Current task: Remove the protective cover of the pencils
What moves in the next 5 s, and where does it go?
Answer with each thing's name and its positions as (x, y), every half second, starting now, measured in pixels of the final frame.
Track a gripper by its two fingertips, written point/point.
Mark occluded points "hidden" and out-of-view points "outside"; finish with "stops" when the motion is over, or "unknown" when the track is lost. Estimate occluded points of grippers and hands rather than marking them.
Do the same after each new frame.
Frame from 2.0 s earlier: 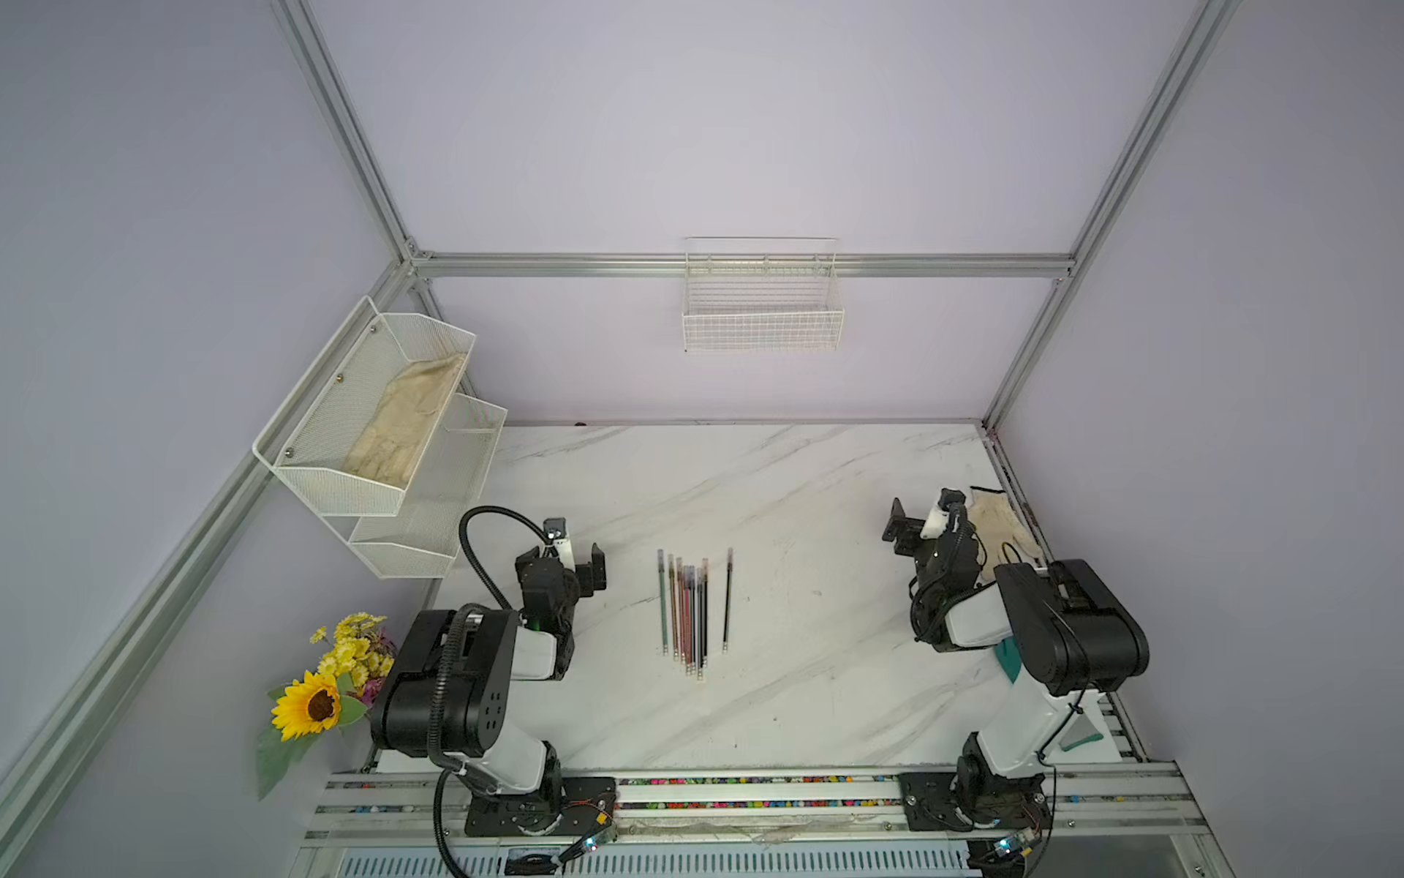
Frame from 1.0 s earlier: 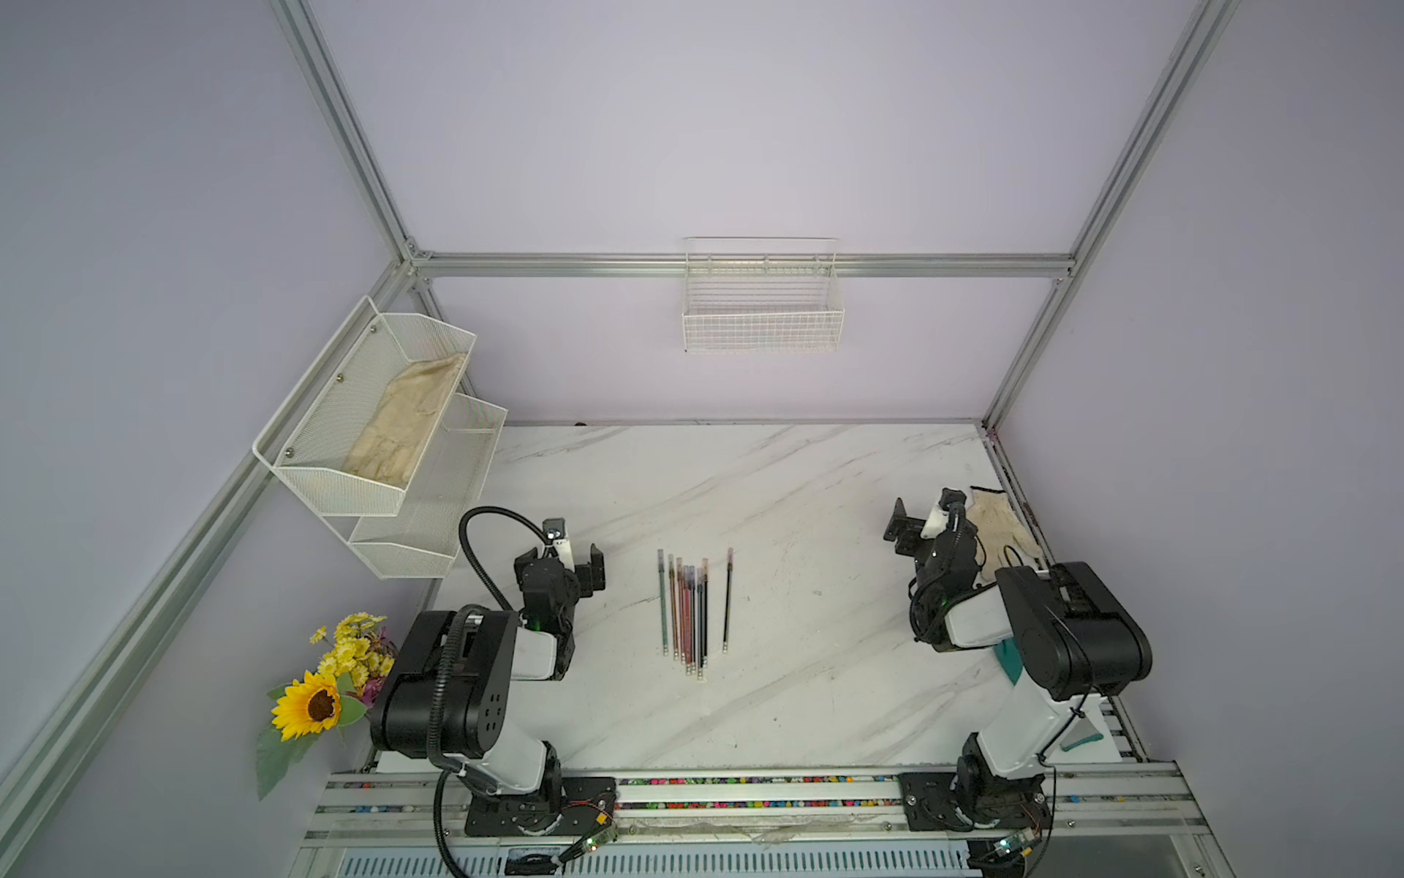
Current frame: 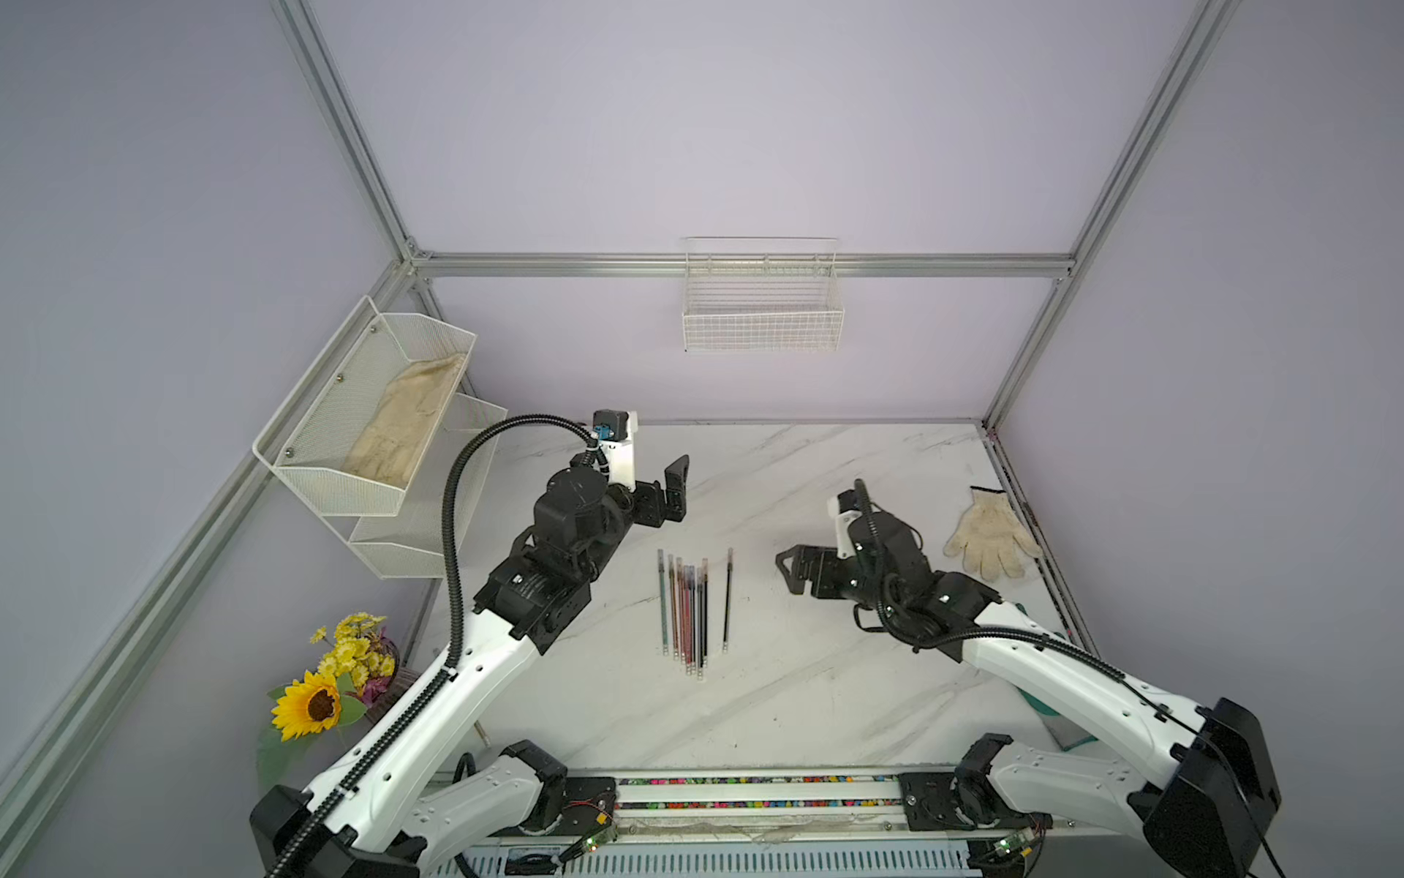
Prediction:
dark gray pencil: (728, 599) (728, 599) (728, 599) (731, 601) (735, 601) (737, 606) (743, 593) (750, 570) (756, 539) (751, 526) (746, 525)
robot's left gripper: (624, 448)/(687, 459) (610, 460)/(667, 466) (603, 461)/(655, 460) (605, 462)/(657, 460) (602, 462)/(653, 459) (603, 462)/(654, 459) (604, 462)/(654, 459) (642, 476)/(676, 472) (734, 521)/(754, 517) (744, 529)/(761, 525) (746, 531)/(758, 528)
robot's right gripper: (781, 556)/(828, 560) (698, 590)/(734, 589) (718, 551)/(734, 552) (726, 554)/(737, 554) (731, 560)/(743, 560) (733, 563)/(738, 564) (738, 560)/(743, 561) (778, 501)/(783, 503) (771, 481)/(776, 483) (759, 475)/(763, 477) (753, 476)/(757, 479)

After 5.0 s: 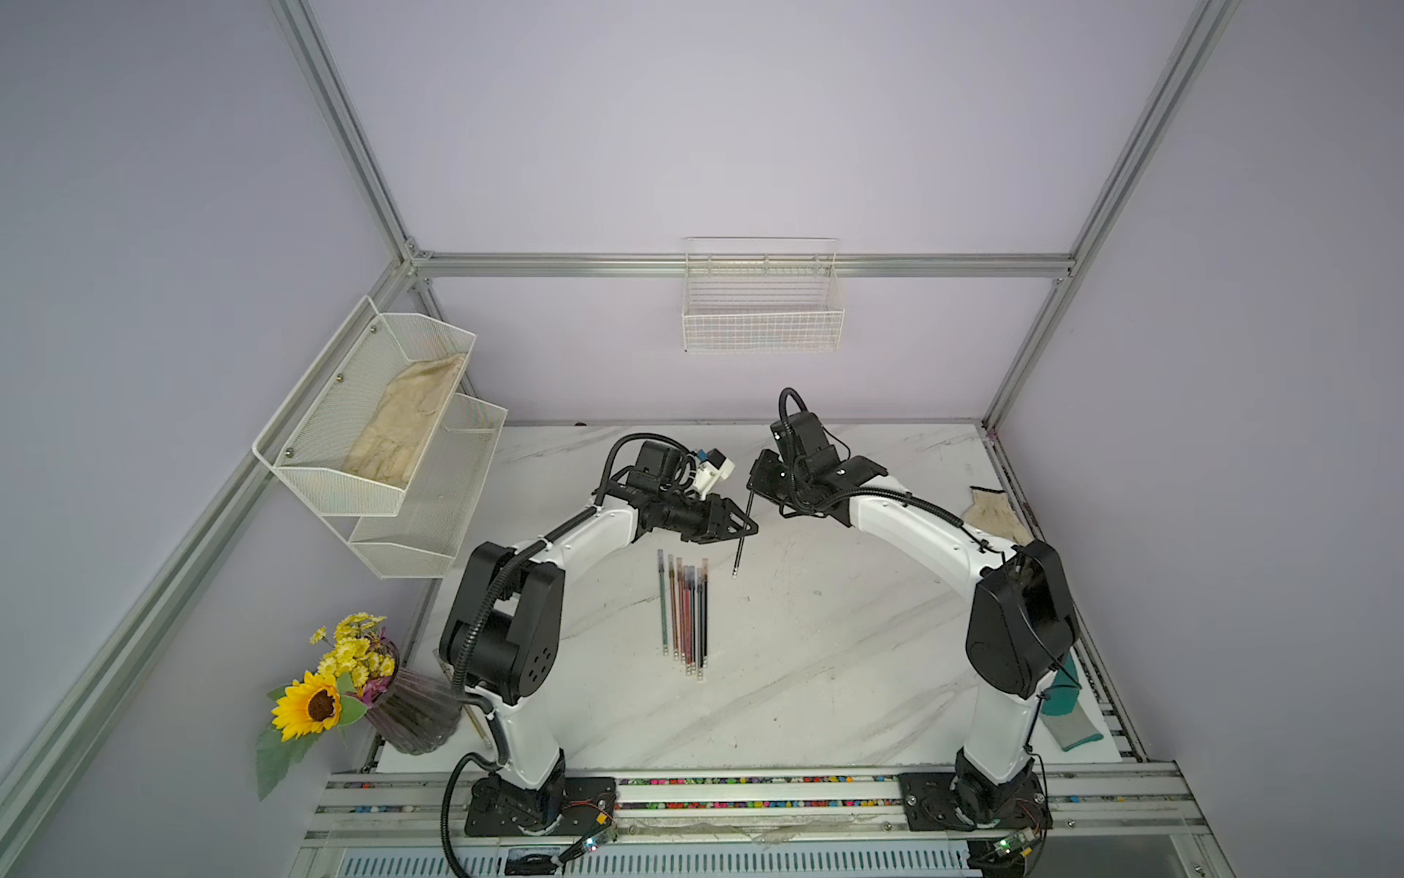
dark gray pencil: (746, 525) (741, 518) (735, 516) (723, 521) (723, 526) (726, 533) stops
translucent pencil cap: hidden hidden (748, 472) (742, 475) (745, 483) (752, 492) stops
robot's left gripper: (746, 531)/(757, 528) (751, 527)/(753, 526) (743, 524)/(745, 524) (731, 530)/(732, 530) (729, 538)/(731, 538) (727, 543)/(728, 544) stops
robot's right gripper: (753, 476)/(757, 479) (753, 468)/(757, 470) (749, 464)/(764, 471) (768, 451)/(795, 460) (768, 473)/(795, 480) (763, 477)/(783, 486) (774, 491)/(786, 500) (761, 489)/(770, 500) (751, 494)/(759, 503) (743, 493)/(747, 499) (743, 493)/(745, 496)

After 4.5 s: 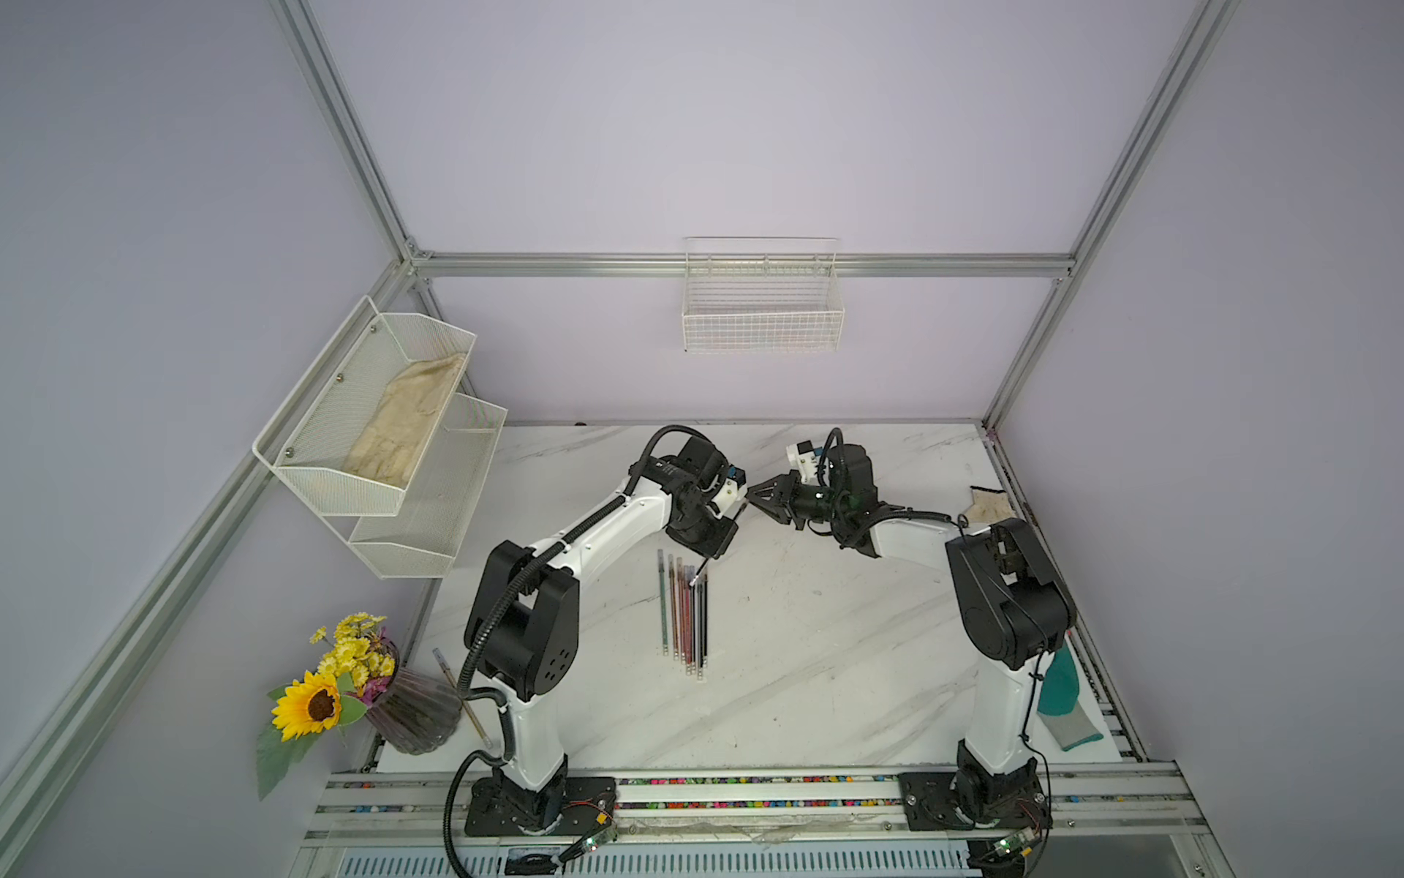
translucent pencil cap: (750, 500) (753, 497) (755, 493) (760, 488) (781, 491) (815, 515) (836, 537) stops
robot's left gripper: (723, 549)/(725, 550) (723, 549)/(724, 550) (726, 546)/(728, 547) (727, 547)/(729, 548) (727, 548)/(728, 549) (729, 549)/(730, 550) (730, 551)/(732, 552) (730, 552)/(732, 553) (729, 553)/(731, 554) (747, 559)/(748, 560) (747, 568)/(749, 569)
robot's right gripper: (743, 493)/(747, 499) (743, 493)/(745, 496) (751, 488)/(752, 491) (767, 476)/(768, 479) (775, 481)/(777, 484) (825, 507)/(830, 509) (839, 524)/(844, 525) (835, 519)/(845, 522) (832, 515)/(847, 520) (834, 479)/(849, 485) (830, 506)/(845, 512)

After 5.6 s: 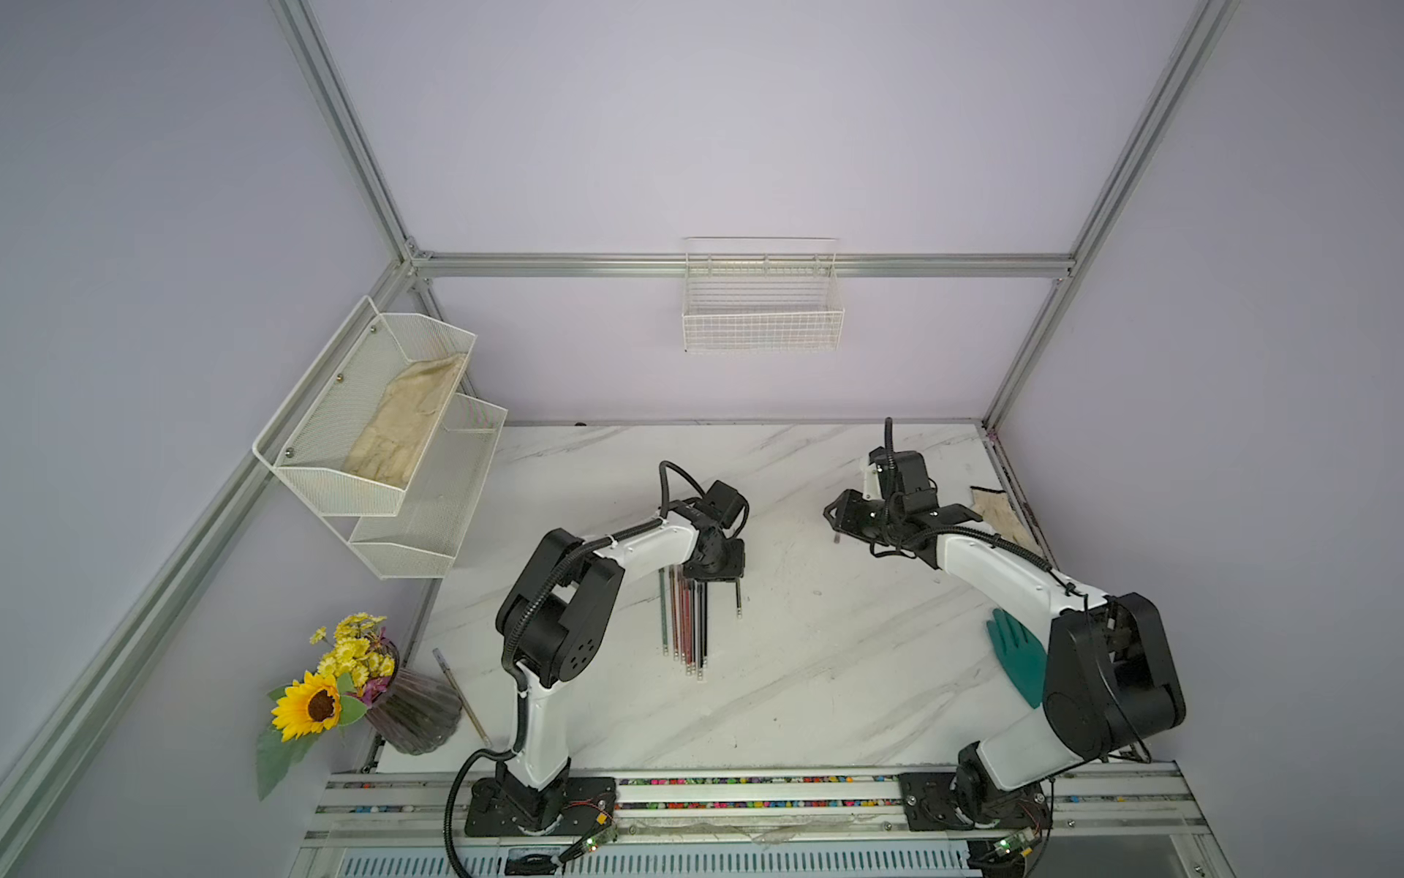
robot's left gripper: (720, 573)/(735, 573) (718, 569)/(733, 569) (704, 581)/(719, 582) (706, 606)/(719, 608) (710, 613)/(722, 614) stops
robot's right gripper: (825, 511)/(840, 516) (819, 524)/(833, 529) (799, 557)/(812, 561) (796, 572)/(809, 576) stops

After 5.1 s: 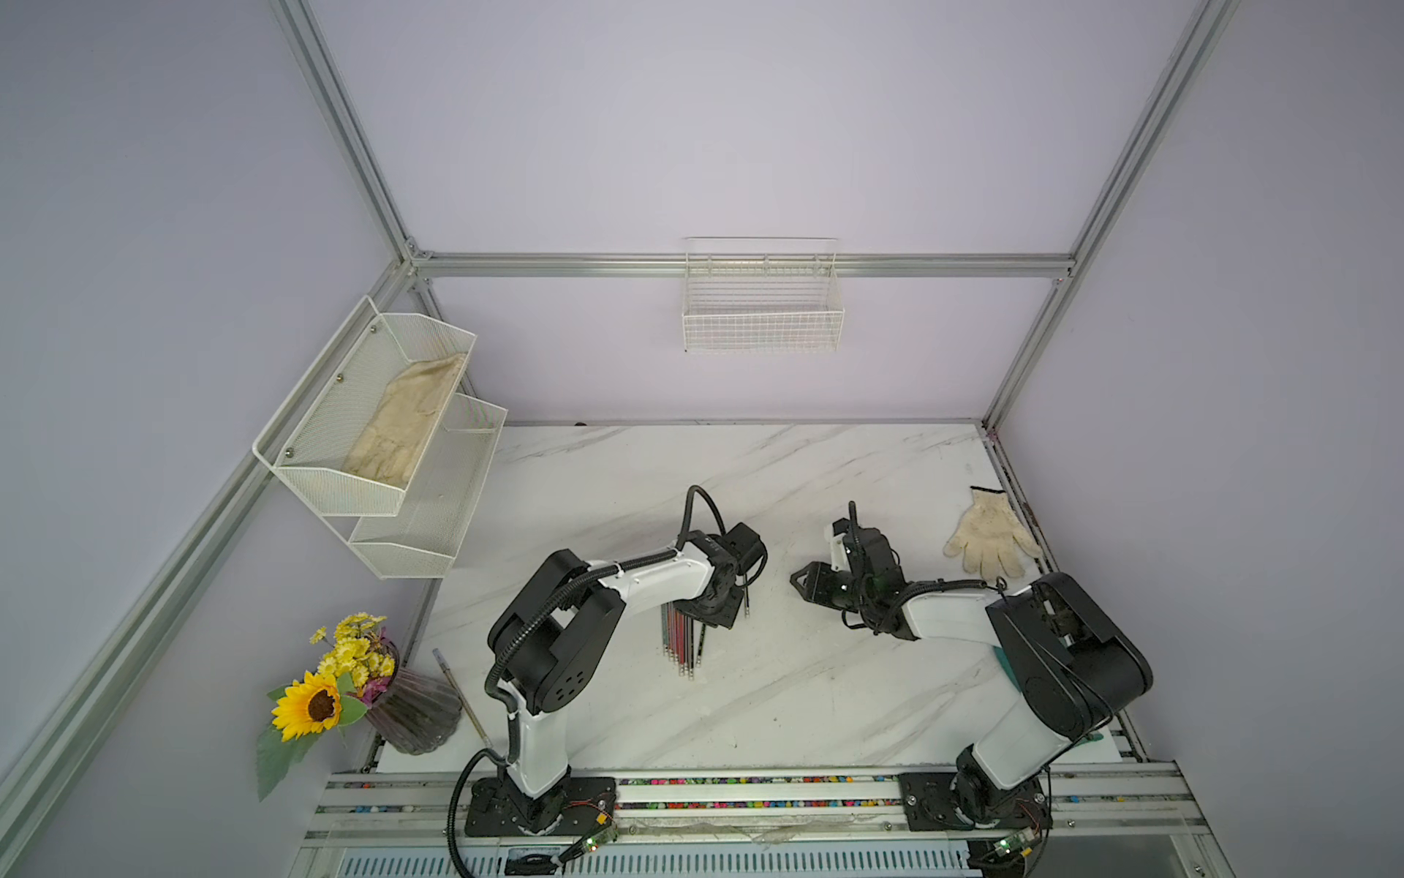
dark blue pencil: (706, 612) (711, 612) (719, 600) (725, 592) (726, 590) (685, 591) (643, 592) (606, 597) (588, 617) (570, 637) (664, 613)
green pencil: (663, 601) (649, 604) (633, 605) (616, 608) (599, 612) (579, 619) (560, 625) (539, 632) (514, 643) (490, 654) hidden
robot's left gripper: (705, 613)/(711, 616) (710, 615)/(712, 616) (718, 595)/(721, 596) (724, 588)/(726, 588) (727, 587)/(729, 587) (718, 582)/(739, 589) (728, 585)/(729, 586) (586, 601)/(589, 600) (526, 664)/(528, 663) (548, 651)/(550, 649) (669, 614)/(672, 614)
robot's right gripper: (791, 579)/(804, 583) (791, 579)/(804, 583) (760, 561)/(768, 565) (740, 544)/(747, 549) (731, 547)/(735, 551) (729, 544)/(730, 547) (729, 543)/(730, 546) (737, 541)/(749, 548) (749, 549)/(761, 553) (746, 559)/(760, 563) (743, 540)/(759, 545)

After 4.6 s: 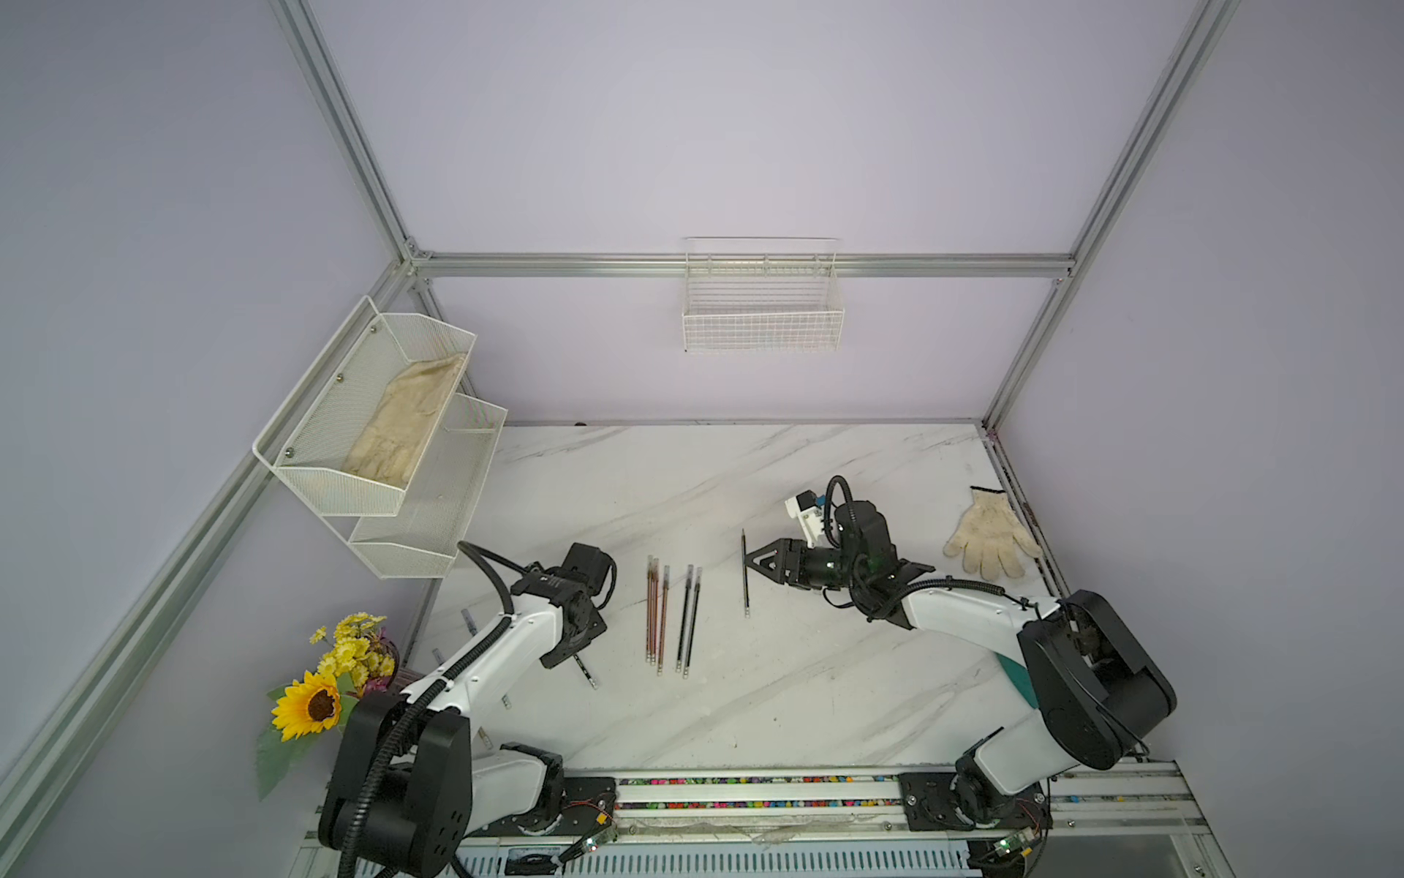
dark blue pencil: (566, 641) (689, 606) (710, 617) (731, 628) (737, 614) (739, 610) (740, 610) (741, 610) (741, 608) stops
translucent pencil cap: hidden hidden hidden hidden (768, 574) (772, 569) (772, 569) (772, 569) (772, 566) (780, 548) (795, 535)
green pencil: (485, 656) hidden hidden (452, 678) (452, 678) (452, 678) (452, 678) (452, 678) (452, 678) hidden hidden
robot's left gripper: (566, 642)/(569, 641) (687, 613)/(688, 614) (731, 624)/(733, 625) (730, 627)/(732, 628) (742, 613)/(743, 615) (745, 613)/(747, 614) (746, 611)/(748, 612) stops
robot's right gripper: (745, 560)/(760, 565) (745, 538)/(761, 542) (771, 524)/(784, 529) (777, 537)/(790, 544) (774, 577)/(782, 584) (772, 566)/(777, 571) (770, 567)/(775, 572) (771, 567)/(773, 568) (771, 564)/(773, 566) (776, 552)/(777, 555) (789, 531)/(792, 534)

